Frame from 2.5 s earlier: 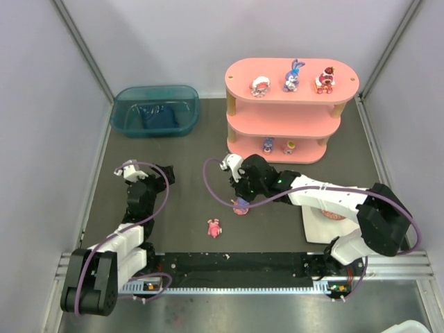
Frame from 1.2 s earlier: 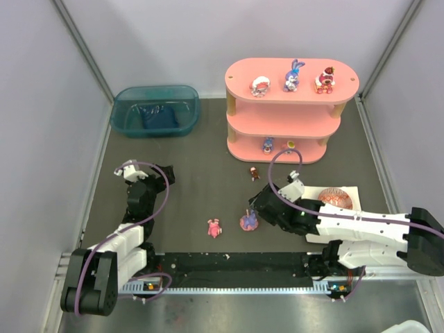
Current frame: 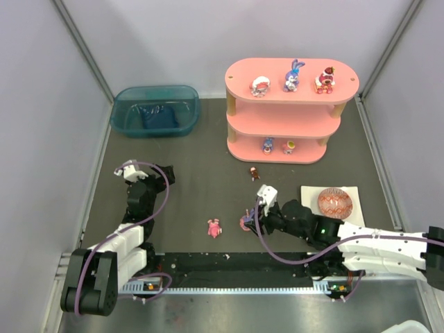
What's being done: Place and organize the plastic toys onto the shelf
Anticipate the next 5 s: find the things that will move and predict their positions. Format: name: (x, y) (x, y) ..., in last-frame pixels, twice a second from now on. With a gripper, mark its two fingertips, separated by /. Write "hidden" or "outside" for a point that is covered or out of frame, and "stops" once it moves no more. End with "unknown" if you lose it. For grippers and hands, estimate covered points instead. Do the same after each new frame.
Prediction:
purple bunny toy on pink donut: (249, 221) (249, 221) (246, 220) hidden hidden hidden hidden (246, 211) stops
robot's right gripper: (245, 222)/(254, 209) (248, 222)/(256, 212) (250, 221)/(253, 217) (250, 205)/(255, 204) (252, 205)/(256, 208) (247, 208)/(253, 212) (233, 210)/(250, 215) (242, 218)/(260, 212) (248, 217)/(263, 207) (244, 212)/(258, 201) (245, 214)/(257, 205)

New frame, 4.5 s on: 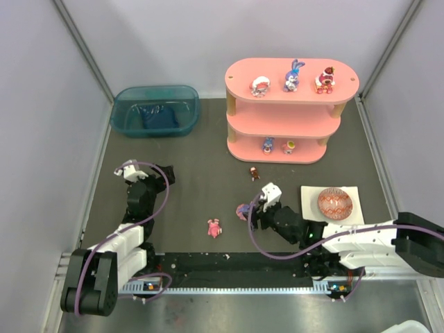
purple bunny toy on pink donut: (246, 211) (246, 211) (245, 211) (245, 210) (244, 210) (247, 205) (253, 176) (256, 142) (260, 125) (261, 117) (259, 118)
robot's right gripper: (244, 212)/(258, 202) (245, 213)/(257, 205) (244, 212)/(254, 204) (244, 211)/(250, 206) (246, 209)/(248, 207) (247, 206)/(250, 204) (253, 180)/(256, 178) (256, 139)/(259, 138) (261, 124)/(265, 124) (260, 114)/(264, 114) (260, 118)/(264, 119)

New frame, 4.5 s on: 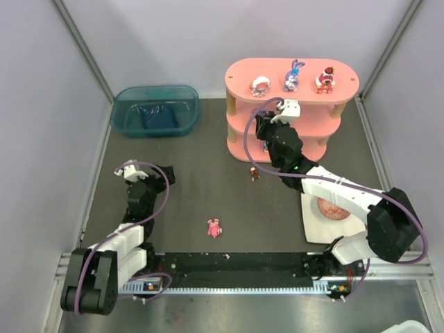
robot's right gripper: (260, 114)/(264, 114) (259, 118)/(263, 119) (257, 117)/(261, 117) (253, 116)/(262, 117) (250, 115)/(265, 117) (252, 112)/(273, 114) (238, 149)/(260, 146) (224, 205)/(243, 200) (211, 236)/(229, 231) (210, 233)/(228, 228) (204, 233)/(220, 228)

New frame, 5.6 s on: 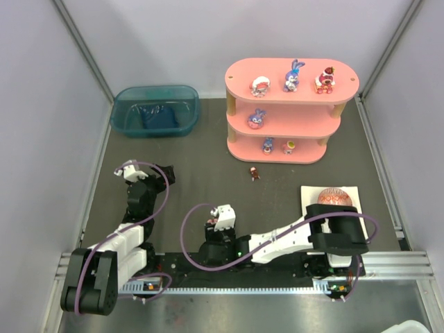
pink plastic figurine: (214, 228) (214, 226) (213, 225) (213, 223) (220, 216) (265, 181) (273, 157) (278, 134) (281, 126) (283, 123) (284, 122)
robot's right gripper: (207, 232)/(219, 230) (205, 233)/(217, 230) (208, 232)/(218, 230) (209, 232)/(215, 231) (212, 224)/(219, 222) (266, 187)/(273, 186) (279, 158)/(286, 157) (276, 135)/(283, 134) (284, 128)/(291, 127) stops

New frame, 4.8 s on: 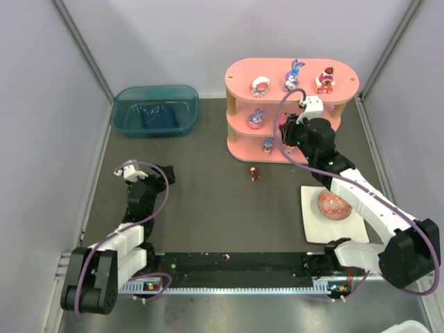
robot's right gripper: (282, 126)/(289, 125) (284, 127)/(291, 126) (284, 129)/(291, 128) (284, 128)/(290, 128) (283, 127)/(289, 126) (283, 127)/(289, 126) (283, 128)/(290, 127) (280, 128)/(292, 127) (281, 130)/(295, 128) (284, 130)/(298, 129) (266, 160)/(281, 157)

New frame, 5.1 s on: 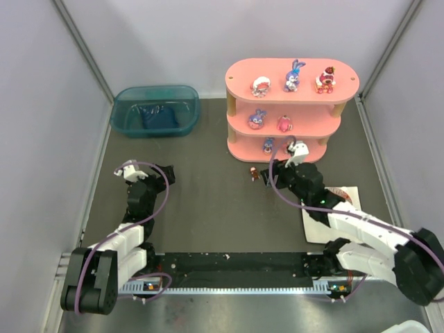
small brown figurine: (255, 173) (255, 173) (255, 173) (255, 173) (255, 173) (255, 173) (255, 173) (255, 173) (255, 173) (247, 181) (231, 200)
robot's left gripper: (155, 174)/(171, 165) (155, 174)/(171, 165) (155, 174)/(171, 165) (155, 174)/(171, 165) (155, 174)/(171, 165) (155, 174)/(171, 165) (155, 174)/(171, 165) (155, 174)/(171, 165) (155, 174)/(171, 165) (163, 172)/(178, 166) (186, 180)/(196, 183)
robot's right gripper: (261, 171)/(275, 168) (253, 177)/(266, 173) (252, 178)/(263, 175) (250, 174)/(260, 171) (250, 174)/(262, 170) (254, 170)/(268, 165) (254, 176)/(265, 171) (251, 175)/(260, 171) (253, 176)/(257, 174) (249, 179)/(250, 179) (231, 205)/(231, 204)

